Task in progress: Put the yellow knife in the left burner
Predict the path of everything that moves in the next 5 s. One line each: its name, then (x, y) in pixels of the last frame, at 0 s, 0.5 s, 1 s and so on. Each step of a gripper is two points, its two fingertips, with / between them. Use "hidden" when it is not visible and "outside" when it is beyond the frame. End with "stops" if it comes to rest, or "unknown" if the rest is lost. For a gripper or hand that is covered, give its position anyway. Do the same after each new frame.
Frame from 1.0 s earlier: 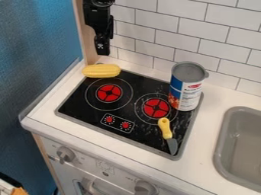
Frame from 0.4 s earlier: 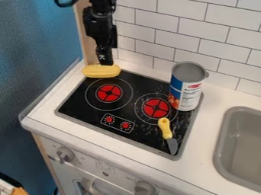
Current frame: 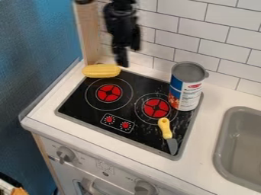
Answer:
yellow-handled toy knife: (168, 136) (168, 136) (168, 136) (168, 136) (170, 136) (170, 132) (159, 112) (128, 86) (104, 85) (96, 89) (95, 92)
black robot gripper: (122, 67)/(125, 63) (132, 84)/(143, 83) (141, 102)/(162, 104) (151, 120)/(180, 125) (158, 128)/(182, 131) (161, 130)/(178, 128) (150, 110)/(168, 107) (118, 87)/(132, 81) (94, 87)/(106, 80) (86, 92)/(98, 84) (84, 95)/(96, 85)

